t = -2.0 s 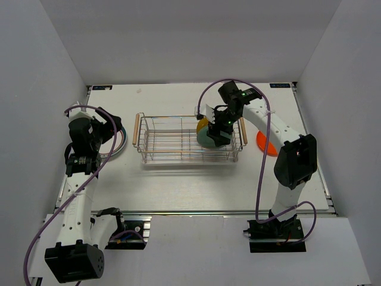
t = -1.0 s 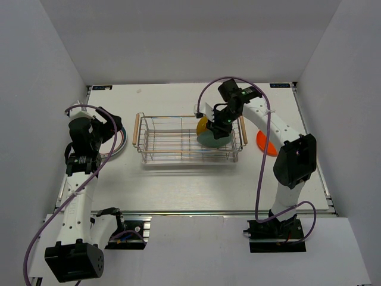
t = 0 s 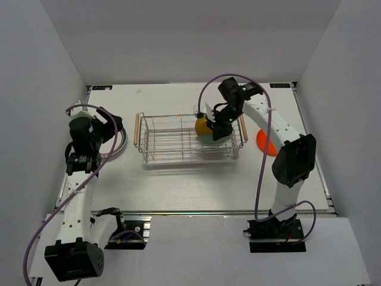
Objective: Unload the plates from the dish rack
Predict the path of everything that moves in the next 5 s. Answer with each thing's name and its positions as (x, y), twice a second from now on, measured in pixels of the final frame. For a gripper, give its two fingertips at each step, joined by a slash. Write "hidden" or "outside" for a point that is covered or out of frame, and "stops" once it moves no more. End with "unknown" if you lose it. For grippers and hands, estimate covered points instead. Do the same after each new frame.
teal patterned plate: (214, 138) hidden hidden hidden (273, 134) (273, 139) stops
robot's left gripper: (105, 128)/(120, 118) (104, 128)/(120, 118) (104, 128)/(119, 118) (108, 129)/(124, 119) (108, 131)/(124, 121) (107, 132)/(123, 122) (106, 132)/(122, 122) (107, 134)/(123, 125) (115, 136)/(128, 128) (128, 133)/(131, 131) (130, 130)/(132, 129)
robot's right gripper: (214, 139)/(213, 138) (211, 130)/(211, 129) (232, 103)/(233, 102) (273, 106)/(275, 106) (265, 125)/(267, 125) (259, 128)/(266, 129) (250, 125)/(268, 127) (244, 133)/(263, 134) (245, 135)/(265, 137) (247, 134)/(266, 136) (247, 132)/(266, 134)

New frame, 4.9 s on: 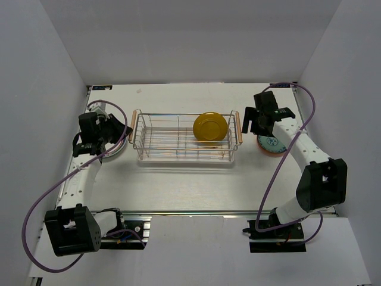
yellow plate: (210, 127) (210, 127) (210, 127) (210, 128) (210, 128) (210, 128) (210, 128) (210, 128) (210, 132) stops
robot's left gripper: (130, 130)/(132, 129) (115, 132)/(129, 123) (103, 123)/(121, 115) (107, 124)/(125, 118) stops
robot's right gripper: (247, 132)/(266, 134) (259, 121)/(280, 123) (229, 98)/(241, 83) (217, 126)/(217, 109) (213, 128)/(214, 111) (211, 129)/(211, 112) (208, 129)/(209, 112) (209, 130)/(208, 113) (209, 140)/(207, 123) (209, 137)/(209, 125) (209, 135)/(209, 133)

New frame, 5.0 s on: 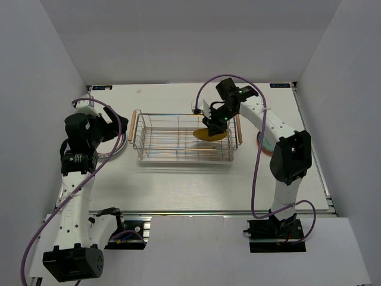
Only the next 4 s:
yellow plate: (211, 134) (207, 129) hidden hidden (274, 134) (272, 139) stops
robot's left gripper: (109, 126)/(126, 119) (109, 126)/(126, 119) (106, 125)/(124, 119) (101, 124)/(119, 115) (102, 129)/(120, 119) (103, 131)/(120, 121) (102, 133)/(120, 122) (100, 131)/(118, 121) (97, 133)/(117, 126)
robot's right gripper: (209, 135)/(209, 133) (207, 133)/(207, 132) (207, 113)/(207, 112) (256, 92)/(258, 92) (266, 122)/(268, 122) (260, 129)/(266, 129) (252, 127)/(270, 127) (264, 118)/(285, 123) (263, 130)/(283, 136)

